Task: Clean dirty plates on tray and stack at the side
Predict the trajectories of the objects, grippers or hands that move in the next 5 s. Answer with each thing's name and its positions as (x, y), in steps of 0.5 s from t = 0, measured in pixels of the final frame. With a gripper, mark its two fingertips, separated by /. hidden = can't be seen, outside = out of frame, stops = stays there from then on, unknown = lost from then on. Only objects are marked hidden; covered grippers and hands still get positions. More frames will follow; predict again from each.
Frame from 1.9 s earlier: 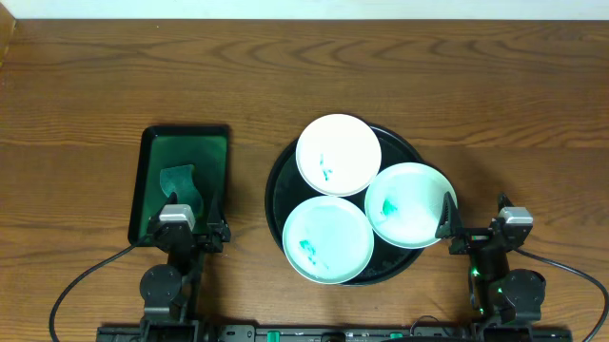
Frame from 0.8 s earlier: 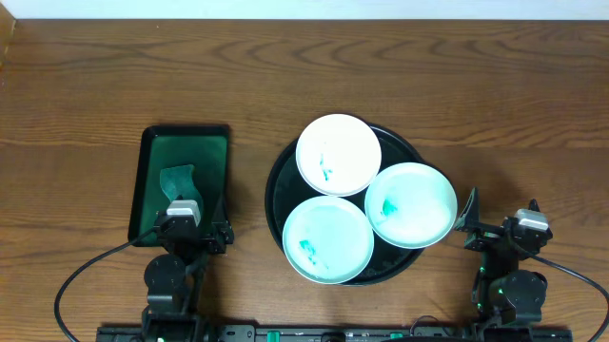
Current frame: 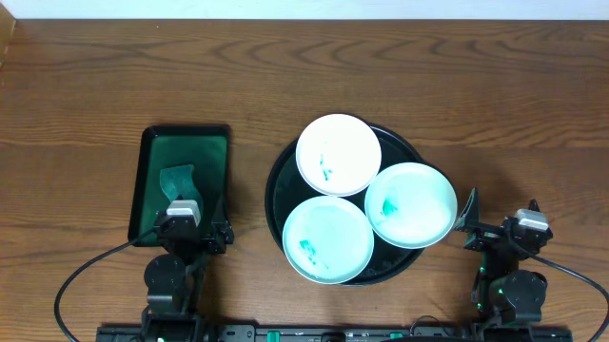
robot's left gripper: (183, 198)/(221, 197) (183, 198)/(221, 197) (185, 198)/(223, 198) (180, 195)/(220, 192) (178, 195)/(219, 190) (182, 200)/(223, 193) (183, 202)/(224, 194) (183, 202)/(224, 194) (184, 193)/(224, 185) (176, 191)/(217, 183) (166, 191)/(212, 178)
robot's right gripper: (476, 190)/(530, 201) (476, 190)/(530, 201) (476, 190)/(530, 201) (476, 190)/(531, 201) (476, 190)/(531, 201) (476, 190)/(531, 201) (476, 190)/(531, 201) (436, 198)/(483, 193) (412, 190)/(448, 187) (384, 221)/(424, 226) (365, 232)/(407, 219)

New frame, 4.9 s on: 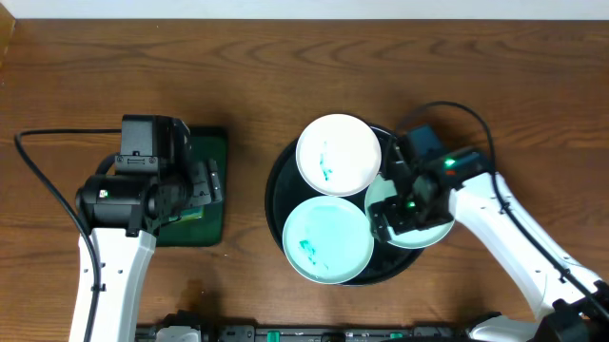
robot's left gripper: (173, 188)/(215, 179) (135, 228)/(176, 202) (157, 209)/(192, 190) (166, 213)/(198, 197) (175, 203)/(203, 190) (176, 200)/(198, 188) (167, 207)/(189, 194) (186, 196)/(189, 195) (183, 196)/(186, 195) (174, 187)/(177, 186) (186, 200)/(189, 199)
robot's right gripper: (373, 232)/(415, 220) (349, 240)/(391, 229) (349, 242)/(391, 232) (334, 255)/(373, 242) (318, 269)/(354, 249) (318, 269)/(354, 249) (318, 269)/(354, 248) (318, 269)/(353, 248) (318, 271)/(353, 250) (317, 270)/(352, 249) (308, 260)/(341, 238)

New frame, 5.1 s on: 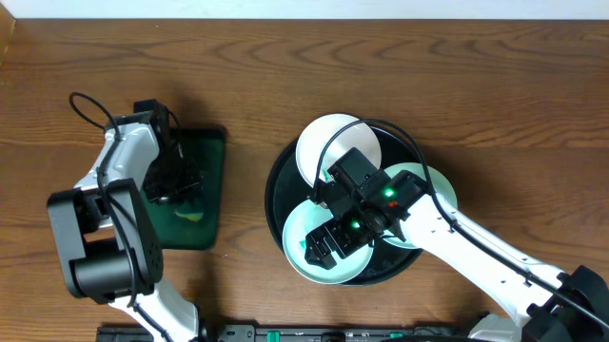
white plate: (339, 155) (339, 155) (340, 155) (347, 154) (353, 153) stops
mint green plate: (328, 239) (328, 239) (323, 239) (318, 234) (315, 230) stops
mint green plate: (411, 205) (411, 205) (411, 208) (414, 215) (417, 219) stops
robot's left gripper: (186, 199)/(188, 198) (179, 188)/(181, 187) stops
robot's right gripper: (308, 259)/(342, 237) (352, 246)/(398, 241) (342, 247)/(384, 243) (337, 247)/(377, 242) (349, 238)/(393, 232) (328, 223)/(367, 219) (331, 240)/(367, 241) (337, 246)/(357, 248) (347, 236)/(361, 240) (354, 239)/(354, 239) (354, 238)/(354, 238)

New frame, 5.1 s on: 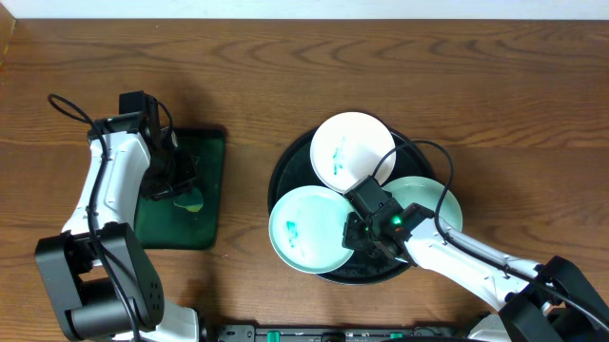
green sponge: (187, 185) (188, 181) (232, 181) (256, 189) (260, 190) (260, 190) (278, 189) (308, 206) (329, 219) (334, 229) (326, 235)
mint green plate: (314, 230) (315, 231) (316, 232) (315, 233) (314, 235) (325, 227) (328, 228) (328, 228) (328, 228) (327, 227) (321, 227)
mint green plate: (417, 219) (417, 219) (417, 219) (417, 219) (417, 219) (417, 219) (417, 219) (417, 219) (416, 220) (415, 221) (410, 231)
robot's left gripper: (184, 189)/(187, 188) (186, 187)/(189, 186) (231, 188)/(233, 187) (252, 196)/(255, 195) (255, 197)/(258, 197) (255, 197)/(258, 196) (273, 197)/(276, 197) (312, 215)/(315, 216) (335, 224)/(337, 223) (342, 239)/(344, 238) (320, 247)/(322, 246)
robot's right gripper: (354, 238)/(354, 238) (355, 237)/(355, 237) (356, 236)/(356, 236) (355, 234)/(355, 234) (356, 227)/(356, 227) (368, 217)/(368, 217) (372, 220)/(372, 220) (371, 221)/(371, 221) (371, 221)/(371, 221) (370, 221)/(370, 221) (365, 226)/(365, 226)

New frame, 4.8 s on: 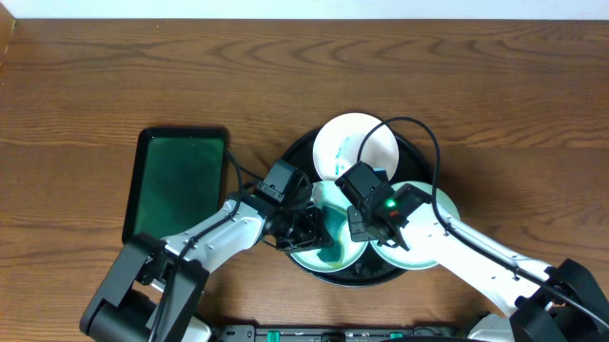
green sponge: (331, 234) (319, 237) (318, 237) (318, 237) (318, 237) (315, 238) (312, 238) (308, 237) (304, 227) (300, 223) (297, 219)
round black tray: (354, 205) (350, 211) (350, 211) (352, 211) (352, 211) (350, 212) (347, 212) stops
white plate: (356, 154) (362, 161) (363, 162) (359, 167) (370, 156) stops
mint green plate: (324, 227) (317, 228) (316, 227) (316, 227) (316, 227) (313, 227) (310, 227) (307, 227) stops
mint green plate: (413, 225) (404, 240) (403, 241) (405, 241) (406, 242) (404, 243) (401, 244) (398, 245) stops
robot's left gripper: (328, 244)/(330, 243) (313, 247)/(315, 247) (314, 246)/(316, 245) (315, 246)/(318, 246) (315, 246)/(318, 246) (316, 247)/(318, 246) (312, 248)/(314, 247) (304, 247)/(307, 247) (301, 238)/(304, 238) (283, 224)/(286, 224) (294, 226)/(297, 226)
robot's right gripper: (368, 223)/(368, 223) (365, 226)/(365, 226) (346, 223)/(370, 220) (344, 223)/(358, 221) (343, 225)/(356, 223) (349, 218)/(349, 218) (349, 219)/(349, 219) stops

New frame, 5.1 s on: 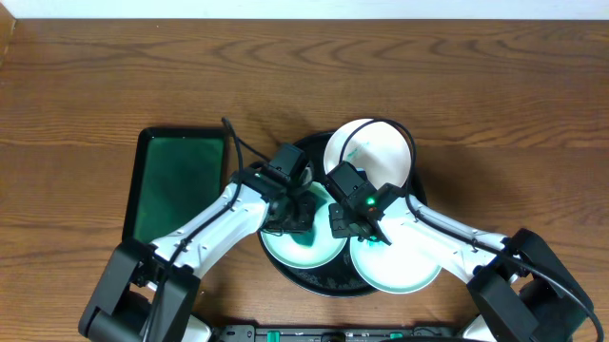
green sponge: (305, 219) (300, 211) (277, 220) (301, 225) (290, 214) (285, 222) (308, 226) (325, 228) (321, 225) (308, 227) (304, 236)
white plate: (367, 160) (367, 160) (360, 160) (358, 159) (358, 159) (355, 159) (359, 157) (361, 157) (363, 158) (363, 160) (357, 160)
mint green plate: (304, 224) (304, 224) (304, 230) (305, 233) (305, 232) (308, 236) (316, 237) (320, 237) (315, 235) (309, 233) (308, 237)
mint green plate: (396, 248) (396, 248) (397, 245) (398, 243) (398, 243) (401, 239) (410, 236) (414, 235) (408, 240) (402, 245) (400, 242)
robot's left gripper: (304, 225)/(307, 225) (294, 215)/(297, 215) (270, 229)/(273, 229) (299, 233)/(301, 233) (282, 219)/(285, 219) (284, 231)/(287, 231) (309, 236)/(311, 235) (332, 236)/(334, 235) (319, 233)/(321, 232) (303, 235)/(305, 235) (302, 247)/(304, 247)
robot's right gripper: (346, 222)/(346, 222) (347, 223)/(347, 223) (347, 224)/(347, 224) (347, 225)/(347, 225) (349, 226)/(349, 226) (350, 227)/(350, 227) (359, 225)/(359, 225) (359, 225)/(359, 225) (356, 227)/(356, 227) (350, 228)/(350, 228) (350, 228)/(350, 228)

